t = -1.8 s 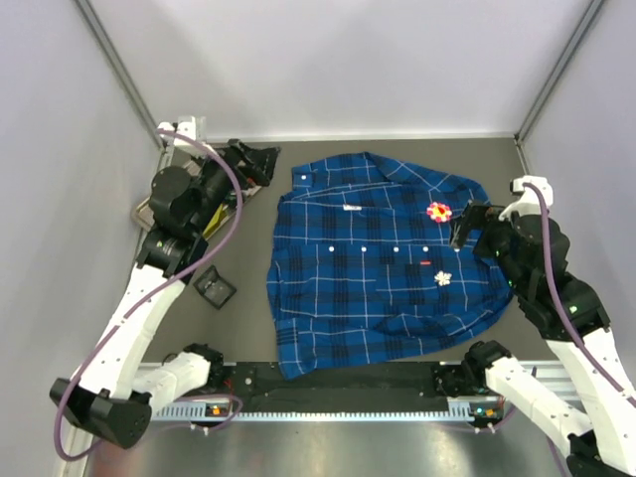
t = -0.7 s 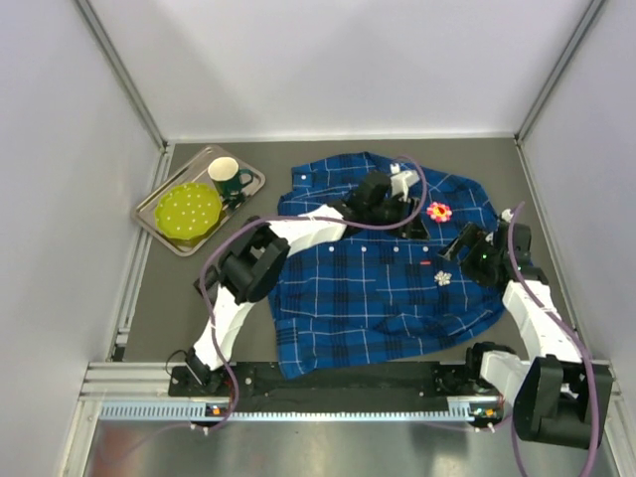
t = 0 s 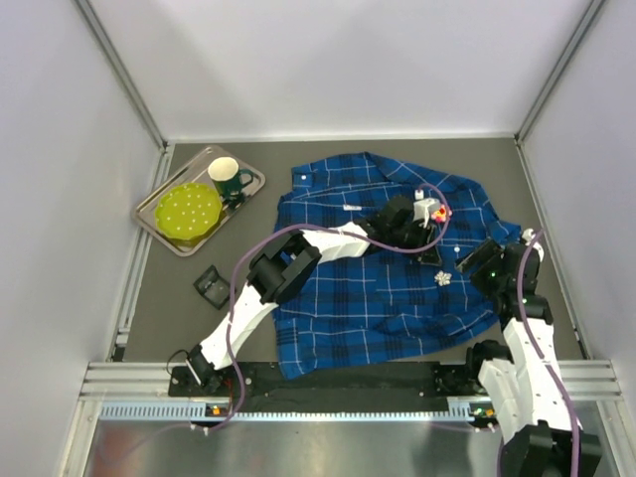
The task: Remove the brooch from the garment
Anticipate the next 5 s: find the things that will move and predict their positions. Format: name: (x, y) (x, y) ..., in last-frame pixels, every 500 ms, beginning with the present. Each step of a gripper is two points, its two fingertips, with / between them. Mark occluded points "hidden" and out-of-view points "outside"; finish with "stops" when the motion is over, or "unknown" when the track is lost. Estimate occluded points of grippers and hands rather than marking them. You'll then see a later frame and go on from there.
left gripper: (441, 263)/(421, 263) (443, 270)/(425, 270) (446, 277)/(429, 275) (447, 278)/(430, 276) (444, 276)/(429, 274) (442, 274)/(427, 272) (439, 272)/(424, 271) (437, 272)/(421, 272) (442, 279)/(428, 284) stops
right gripper: (455, 262)/(461, 272) (458, 276)/(463, 283) (454, 278)/(460, 285) (454, 279)/(460, 286) (450, 278)/(456, 285) (447, 277)/(452, 283) (445, 275)/(449, 280) (443, 273)/(447, 278) stops

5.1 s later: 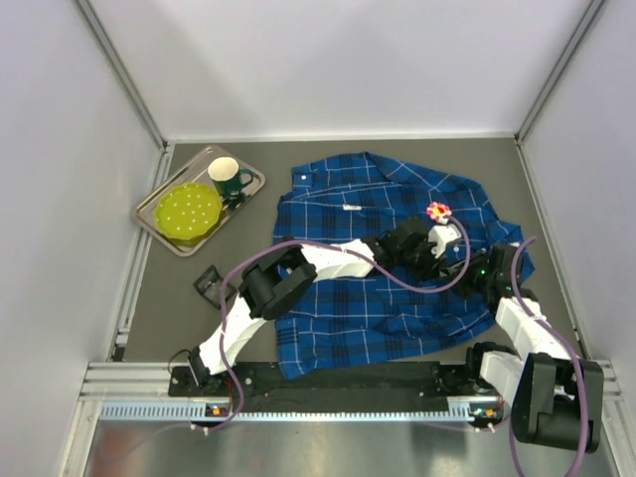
right gripper: (441, 269)/(445, 275) (449, 268)/(454, 277) (457, 267)/(462, 278) (457, 266)/(463, 278) (454, 266)/(459, 277) (450, 268)/(456, 277) stops

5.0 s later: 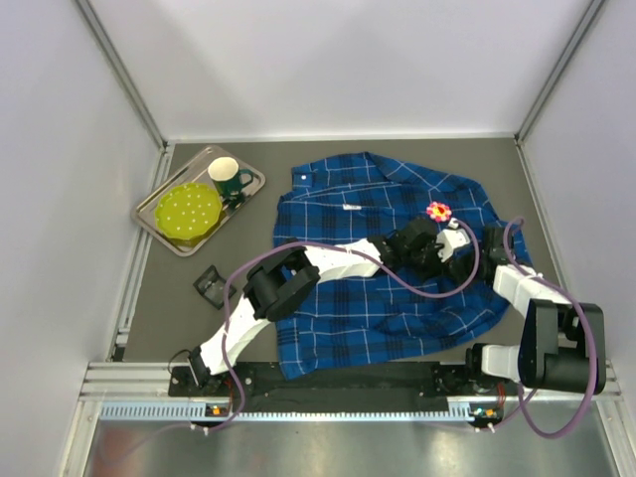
left gripper: (442, 271)/(426, 279) (442, 272)/(426, 280) (444, 275)/(431, 283) (440, 279)/(426, 287) (426, 267)/(412, 271) (430, 267)/(417, 272) (431, 266)/(417, 271) (434, 265)/(420, 271) (438, 249)/(425, 269) stops
right gripper: (445, 269)/(452, 278) (446, 267)/(453, 277) (461, 255)/(467, 265) (454, 262)/(460, 272) (445, 267)/(450, 275) (448, 267)/(453, 275) (446, 269)/(451, 276) (445, 270)/(449, 276) (444, 270)/(447, 275) (446, 267)/(449, 272) (448, 262)/(450, 267)

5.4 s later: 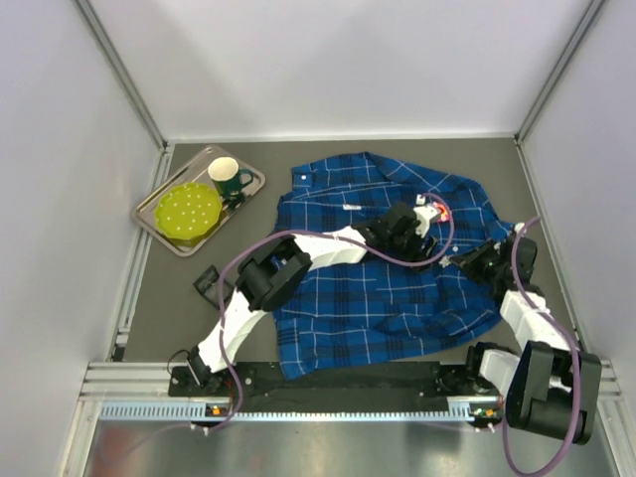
white flower brooch: (445, 261) hidden hidden hidden hidden hidden hidden (393, 256) (393, 271) stops
left gripper: (437, 243)/(422, 267) (428, 265)/(414, 284) (419, 286)/(407, 300) (418, 275)/(408, 285) (418, 264)/(409, 269) (419, 263)/(411, 266) (406, 261)/(397, 264) (389, 258)/(386, 262) (388, 272)/(387, 277) stops
right gripper: (449, 258)/(452, 263) (439, 256)/(443, 264) (429, 254)/(433, 264) (431, 256)/(435, 265) (433, 257)/(437, 266) (432, 257)/(436, 266) (422, 251)/(428, 262) (409, 249)/(423, 264) (400, 271)/(426, 289) (399, 281)/(426, 300) (400, 276)/(423, 295)

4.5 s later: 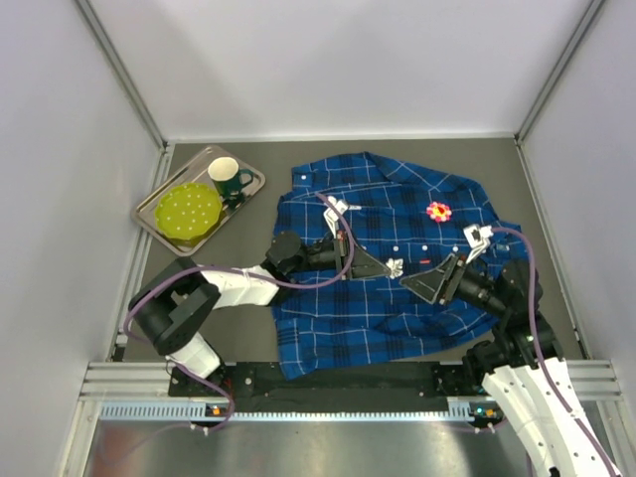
white flower brooch: (395, 268) (395, 271) (396, 272) (397, 273) (399, 273) (398, 275) (395, 280) (394, 282) (394, 282) (396, 278) (396, 273)
right gripper: (399, 281)/(426, 301) (400, 275)/(422, 294) (400, 276)/(415, 290) (399, 276)/(408, 286) (399, 276)/(403, 282) (399, 277)/(402, 282) (396, 281)/(399, 286) (394, 283)/(397, 287) (394, 283)/(397, 287) (396, 285)/(399, 289) (397, 279)/(400, 284)

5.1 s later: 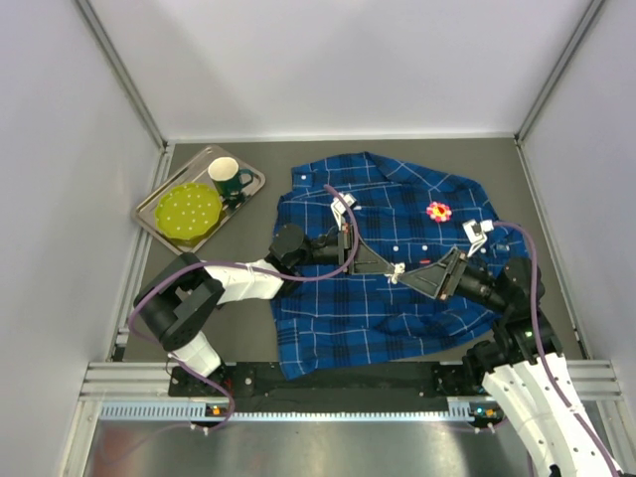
white flower brooch: (396, 272) (396, 274) (396, 276) (398, 275) (402, 272) (408, 272) (410, 272) (410, 273) (408, 272) stops
left gripper: (394, 266)/(393, 272) (394, 267)/(393, 273) (394, 268)/(393, 274) (396, 268)/(395, 274) (401, 266)/(400, 272) stops
right gripper: (397, 276)/(400, 281) (397, 272)/(400, 277) (398, 270)/(400, 275) (399, 269)/(402, 274) (403, 266)/(406, 271) (409, 265)/(412, 270) (413, 264)/(415, 269) (414, 263)/(417, 269) (412, 266)/(415, 271) (410, 271)/(413, 276) (410, 271)/(413, 276)

